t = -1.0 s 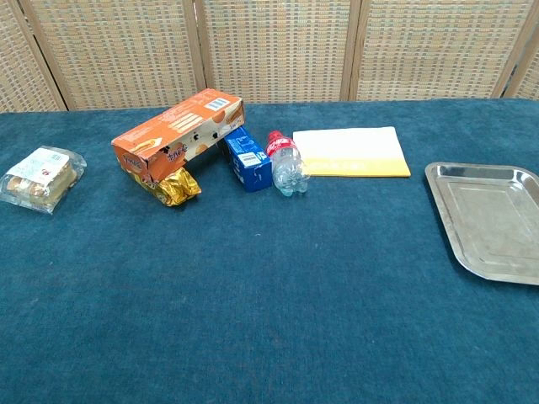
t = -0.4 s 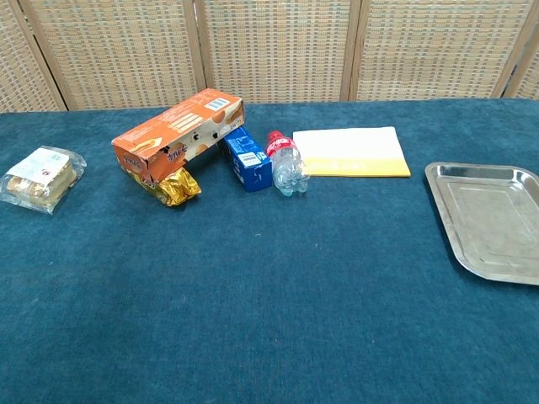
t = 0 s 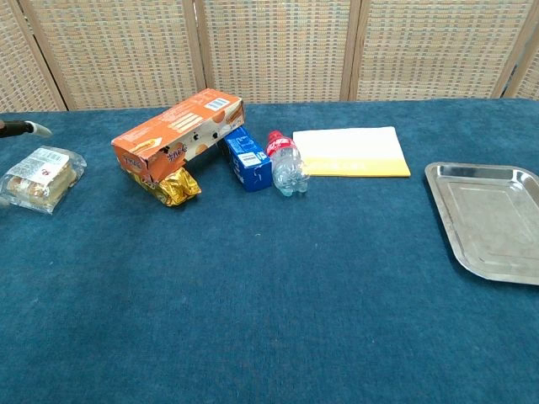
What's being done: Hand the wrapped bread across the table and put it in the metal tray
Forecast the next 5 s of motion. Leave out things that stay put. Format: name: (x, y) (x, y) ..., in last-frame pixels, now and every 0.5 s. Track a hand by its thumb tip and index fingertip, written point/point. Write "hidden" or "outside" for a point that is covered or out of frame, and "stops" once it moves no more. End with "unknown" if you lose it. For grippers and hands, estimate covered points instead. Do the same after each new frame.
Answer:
wrapped bread: (44, 178) (41, 178) (56, 146) (190, 185) (282, 263) (282, 263) (282, 263) (282, 263) (347, 228) (430, 168) (486, 199)
left robot hand: (8, 203)/(50, 134) (52, 195)/(79, 157) (67, 161)/(91, 124) (168, 185)/(218, 123) (206, 199)/(280, 93) outside outside outside outside outside outside
right robot hand: outside outside outside outside outside outside (414, 284)/(307, 206) (351, 291)/(260, 232) (370, 237)/(324, 204) (451, 170)/(402, 131) (514, 178)/(450, 130)

